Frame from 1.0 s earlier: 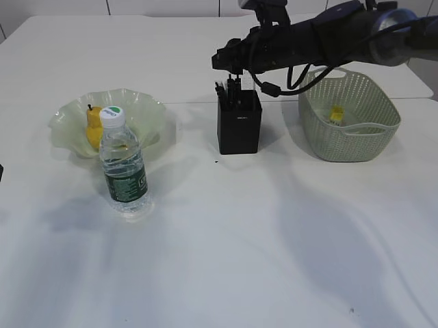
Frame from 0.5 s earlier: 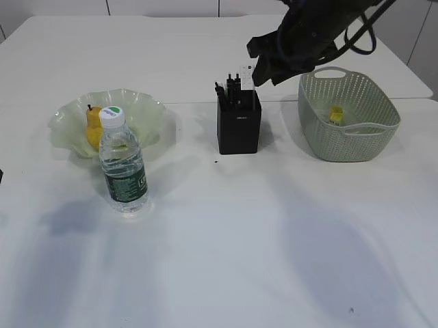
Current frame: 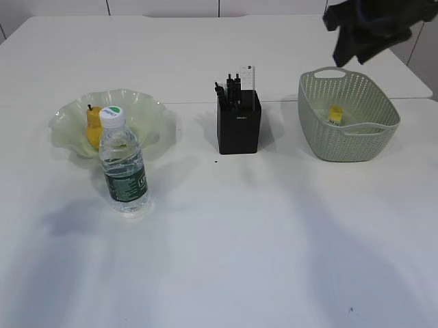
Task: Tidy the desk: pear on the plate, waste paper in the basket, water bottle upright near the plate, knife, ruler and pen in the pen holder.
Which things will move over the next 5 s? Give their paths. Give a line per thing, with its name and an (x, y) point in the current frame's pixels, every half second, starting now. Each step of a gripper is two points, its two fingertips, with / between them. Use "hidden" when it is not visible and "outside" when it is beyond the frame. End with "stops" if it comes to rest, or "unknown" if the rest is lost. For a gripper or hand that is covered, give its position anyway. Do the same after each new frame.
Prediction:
robot's right gripper: (345, 64)/(364, 61) (395, 142)/(416, 139) (436, 145)/outside outside outside outside outside stops

